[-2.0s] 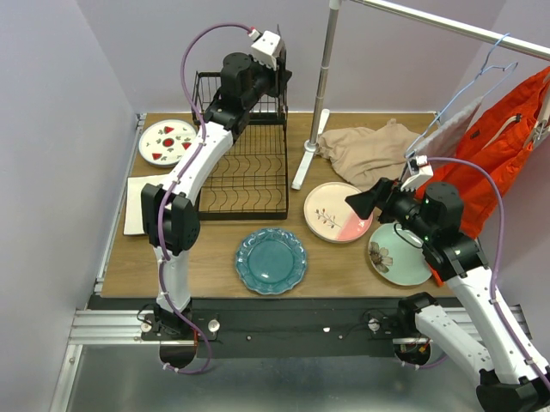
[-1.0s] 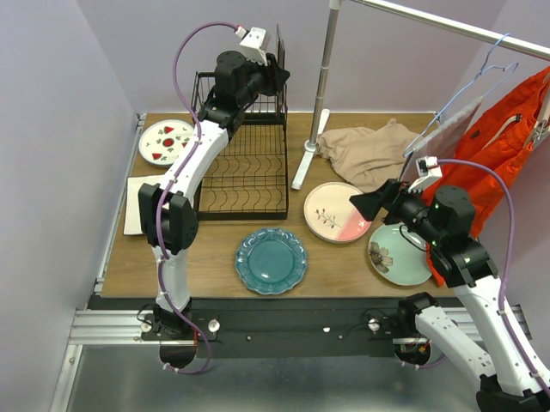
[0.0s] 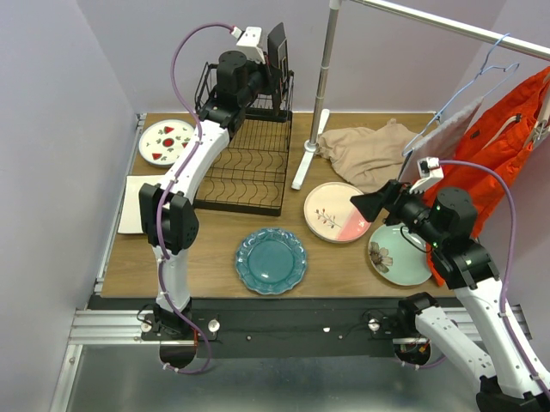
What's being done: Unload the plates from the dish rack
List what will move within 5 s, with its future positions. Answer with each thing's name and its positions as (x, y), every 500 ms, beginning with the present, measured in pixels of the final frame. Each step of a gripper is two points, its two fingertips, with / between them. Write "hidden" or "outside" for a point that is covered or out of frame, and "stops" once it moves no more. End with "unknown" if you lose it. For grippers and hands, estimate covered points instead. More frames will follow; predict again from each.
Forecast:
square floral plate: (278, 70) (278, 70) (278, 70) (278, 70) (276, 62) (275, 52) (270, 94) (266, 136) (281, 175) (296, 195) (306, 207)
robot's left gripper: (280, 71)/(280, 71) (280, 70)/(280, 70) (280, 71)/(280, 71) (279, 70)/(279, 70) (280, 67)/(280, 67) (276, 60)/(276, 60) (277, 119)/(277, 119) (266, 164)/(266, 164) (295, 213)/(295, 213) (306, 222)/(306, 222) (313, 230)/(313, 230)
robot's right gripper: (353, 197)/(375, 196) (353, 197)/(375, 196) (352, 197)/(374, 196) (352, 196)/(374, 196) (352, 196)/(374, 196) (353, 197)/(375, 198) (348, 179)/(368, 187) (349, 150)/(364, 160) (335, 153)/(348, 164) (325, 178)/(336, 190) (328, 193)/(331, 195)

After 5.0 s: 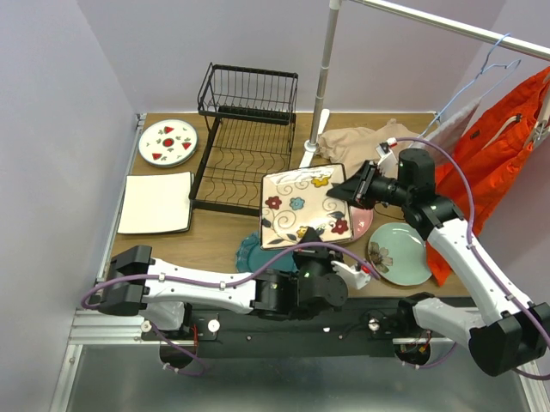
square floral plate: (306, 207) (305, 206) (289, 215) (260, 235) (230, 258) (221, 266) (216, 271) (224, 265) (233, 252) (263, 213) (288, 179)
blue hanger with grey cloth: (448, 136) (448, 136) (446, 137) (444, 139) (443, 140) (443, 139) (443, 138) (443, 137) (444, 135) (449, 130) (453, 125)
robot's left gripper: (313, 230)/(313, 230) (308, 223)/(315, 238) (309, 231)/(323, 250) (214, 161)/(246, 178) (194, 125)/(229, 132) (173, 131)/(206, 134) (161, 141)/(194, 142) (162, 131)/(196, 132) (175, 120)/(207, 126) (200, 136)/(226, 149) (233, 170)/(249, 179)
robot's right gripper: (328, 193)/(331, 195) (330, 198)/(330, 198) (328, 189)/(328, 189) (289, 212)/(289, 212) (245, 244)/(245, 244) (231, 255)/(232, 255) (232, 255)/(232, 255) (246, 249)/(246, 249) (250, 235)/(250, 235) (297, 165)/(297, 165) (313, 161)/(313, 161)

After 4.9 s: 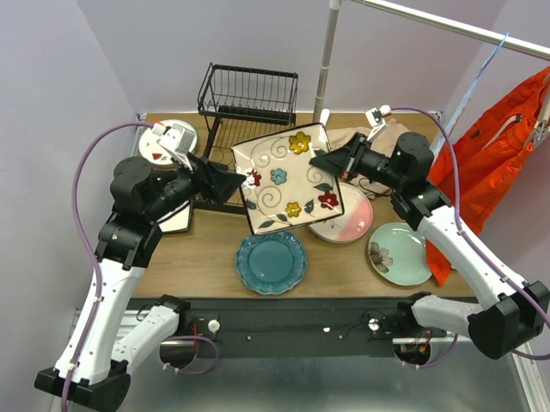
square floral plate: (288, 179) (286, 180) (284, 181) (281, 186) (279, 190) (280, 193) (255, 187) (201, 170) (146, 154) (141, 173) (147, 185)
robot's left gripper: (230, 166)/(246, 176) (233, 173)/(247, 178) (246, 189)/(254, 193) (250, 192)/(255, 193) (254, 195)/(255, 195) (255, 198)/(255, 198) (253, 200)/(253, 200) (213, 171)/(213, 171) (144, 168)/(144, 168) (137, 192)/(137, 192) (141, 199)/(141, 199)
robot's right gripper: (313, 160)/(313, 160) (314, 162)/(314, 162) (307, 157)/(307, 157) (303, 165)/(303, 165) (299, 168)/(299, 168) (296, 167)/(301, 167) (297, 156)/(308, 160) (316, 150)/(330, 155) (325, 181)/(339, 183) (325, 195)/(340, 193) (324, 199)/(338, 195)

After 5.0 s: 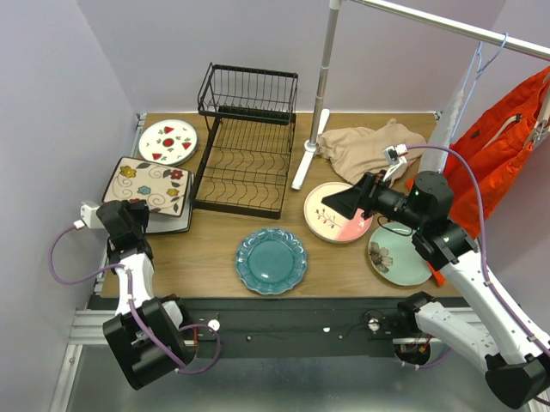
square floral plate: (147, 186) (149, 193) (150, 196) (150, 196) (153, 202) stops
robot's left gripper: (142, 200)/(142, 200) (144, 207)/(144, 207) (146, 210)/(146, 210) (146, 211)/(146, 209) (148, 222)/(150, 211) (146, 229)/(148, 210) (146, 228)/(149, 209) (151, 244)/(154, 222) (137, 234)/(141, 211) (133, 177)/(155, 167) (223, 171)/(241, 185)
robot's right gripper: (324, 199)/(338, 195) (323, 201)/(337, 196) (323, 201)/(337, 197) (323, 198)/(337, 194) (323, 197)/(336, 194) (323, 197)/(337, 193) (322, 195)/(336, 193) (323, 195)/(337, 193) (323, 195)/(337, 193) (327, 206)/(344, 204) (347, 197)/(369, 198)

